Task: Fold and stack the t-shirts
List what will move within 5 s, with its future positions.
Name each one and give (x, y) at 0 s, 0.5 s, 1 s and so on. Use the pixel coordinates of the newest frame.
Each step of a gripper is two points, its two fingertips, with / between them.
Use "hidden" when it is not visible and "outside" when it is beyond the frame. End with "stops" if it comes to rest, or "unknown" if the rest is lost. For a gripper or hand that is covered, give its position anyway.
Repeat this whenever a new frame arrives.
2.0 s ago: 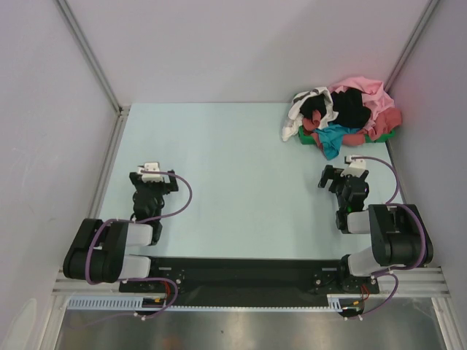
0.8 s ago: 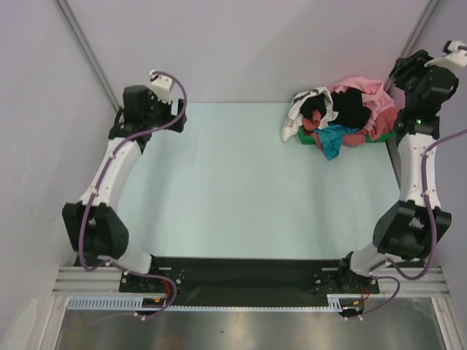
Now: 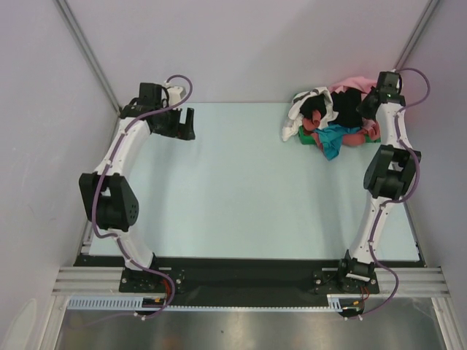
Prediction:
black t-shirt with blue star: (346, 107) (361, 82) (296, 79) (222, 152) (211, 188) (215, 192) (215, 191) (214, 187) (221, 177) (224, 169) (213, 128)
pink t-shirt: (369, 95) (383, 108) (381, 117) stops
teal t-shirt: (333, 138) (342, 128) (336, 132) stops
robot's left gripper: (174, 133)/(195, 137) (173, 128)/(194, 133) (162, 116)/(185, 121) (123, 111)/(149, 112) (162, 162)/(178, 170) (158, 204)/(170, 213) (165, 201)/(165, 201) (153, 130)/(158, 133) (203, 152)/(214, 169) (215, 176)/(219, 185) (192, 144)/(192, 144)
robot's right gripper: (359, 113)/(359, 113) (394, 53)/(394, 53) (289, 1)/(289, 1) (253, 59)/(253, 59) (283, 143)/(295, 147) (263, 178)/(278, 175) (269, 174)/(269, 174) (267, 102)/(267, 102) (255, 91)/(255, 91) (270, 99)/(270, 99) (290, 92)/(290, 92)

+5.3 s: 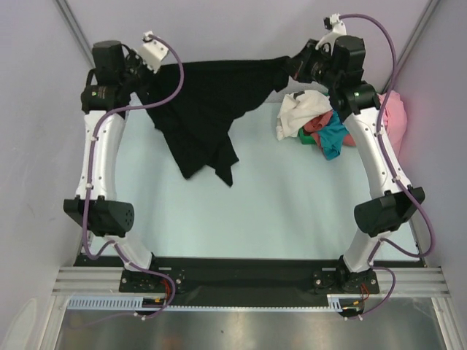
black t-shirt with blue star: (207, 106) (209, 110) (237, 160) (243, 173) (242, 173) (241, 173) (242, 172) (242, 172) (241, 169) (227, 169) (221, 162)
robot's left gripper: (151, 74)/(151, 74) (150, 103)/(150, 103) (196, 192)/(197, 196) (188, 182)/(195, 192) (181, 203)/(189, 215) (213, 207)/(213, 207) (194, 170)/(200, 177) (176, 183)/(187, 190) (191, 178)/(191, 178) (129, 176)/(129, 176) (137, 142)/(137, 142)
robot's right gripper: (285, 64)/(285, 64) (284, 81)/(284, 81) (305, 156)/(305, 156) (327, 184)/(339, 192) (319, 195)/(327, 201) (313, 202)/(323, 208) (309, 202)/(319, 208) (311, 201)/(311, 201) (321, 188)/(321, 188) (308, 182)/(308, 182) (297, 144)/(297, 144)

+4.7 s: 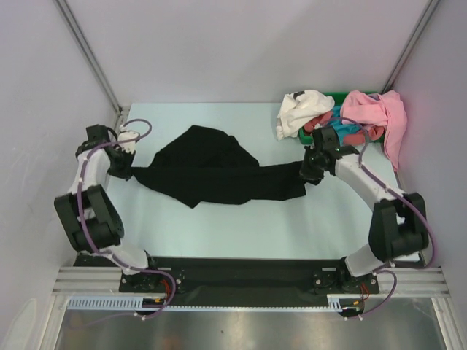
black t-shirt with blue star: (217, 171) (224, 154) (228, 147) (228, 147) (226, 152) (218, 173) (223, 185) (221, 187) (221, 187) (221, 187) (223, 182)
robot's left gripper: (130, 177)/(130, 177) (144, 127)/(154, 131) (174, 169)/(182, 181) (173, 170)/(180, 184) (168, 172)/(168, 172) (126, 190)/(126, 190) (134, 222)/(134, 222) (122, 176)/(140, 191) (175, 121)/(193, 127) (182, 135)/(195, 137) (189, 142)/(189, 142)
robot's right gripper: (300, 176)/(300, 176) (303, 133)/(303, 133) (298, 137)/(298, 137) (301, 140)/(301, 140) (305, 145)/(305, 145) (311, 188)/(313, 188) (308, 197)/(322, 202) (302, 181)/(316, 184) (282, 165)/(295, 165) (277, 164)/(282, 163) (276, 143)/(276, 143)

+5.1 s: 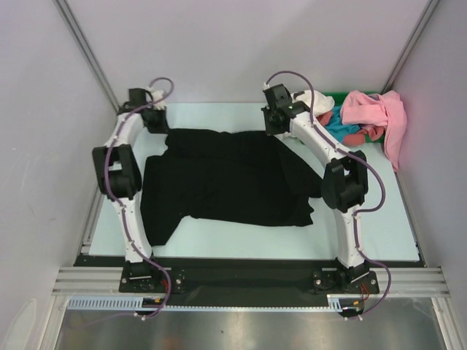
black t-shirt with blue star: (224, 181) (212, 170) (209, 167) (208, 166) (208, 166) (208, 166) (208, 166) (206, 166) (202, 164) stops
robot's left gripper: (170, 132)/(170, 132) (130, 105)/(130, 105) (130, 101)/(147, 101) (137, 149)/(152, 154) (139, 206)/(154, 216) (139, 199)/(154, 209) (138, 197)/(154, 207) (137, 193)/(153, 203) (136, 187)/(152, 197) (125, 210)/(142, 220) (127, 222)/(143, 232)
robot's right gripper: (271, 133)/(271, 133) (248, 101)/(248, 101) (251, 78)/(267, 81) (290, 129)/(301, 131) (297, 194)/(309, 198) (298, 189)/(308, 192) (302, 194)/(302, 194) (286, 181)/(286, 181) (277, 145)/(280, 146) (290, 156)/(297, 159) (282, 166)/(290, 168)

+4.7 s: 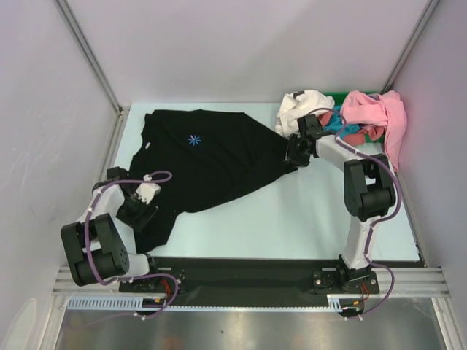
black t-shirt with blue star: (202, 164) (202, 164) (205, 165) (208, 167) (211, 170) (217, 173) (218, 169) (217, 163) stops
robot's left gripper: (127, 222)/(143, 232) (126, 219)/(142, 229) (129, 213)/(145, 223) (149, 223)/(157, 241) (153, 240)/(153, 240) (146, 219)/(146, 219) (142, 184)/(142, 184) (150, 153)/(150, 153) (151, 132)/(158, 150) (115, 166)/(134, 174) (127, 184)/(145, 187)
robot's right gripper: (284, 163)/(292, 165) (281, 167)/(287, 169) (285, 171)/(285, 171) (301, 200)/(301, 200) (308, 209)/(308, 209) (310, 227)/(310, 227) (310, 200)/(310, 200) (304, 170)/(304, 170) (300, 164)/(313, 168) (307, 180)/(320, 185) (304, 197)/(312, 200)

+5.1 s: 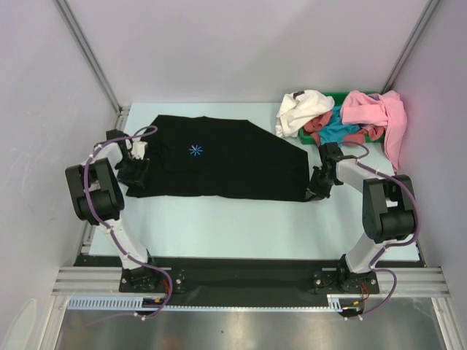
black t-shirt with blue star: (217, 160) (217, 175) (214, 189) (213, 192) (213, 192) (213, 192) (213, 192) (213, 192) (213, 192) (215, 193) (217, 194)
robot's left gripper: (133, 186)/(145, 188) (134, 200)/(134, 200) (118, 220)/(131, 224) (146, 200)/(156, 209) (163, 206)/(165, 208) (166, 185)/(166, 185) (176, 177)/(176, 177) (187, 172)/(189, 174) (182, 161)/(193, 171) (126, 210)/(143, 215) (128, 194)/(147, 201)
robot's right gripper: (306, 198)/(308, 199) (315, 209)/(315, 209) (319, 219)/(334, 230) (307, 192)/(325, 200) (298, 198)/(315, 206) (297, 197)/(314, 204) (295, 197)/(312, 204) (295, 199)/(312, 206) (310, 216)/(327, 225) (318, 225)/(318, 225) (321, 204)/(333, 212)

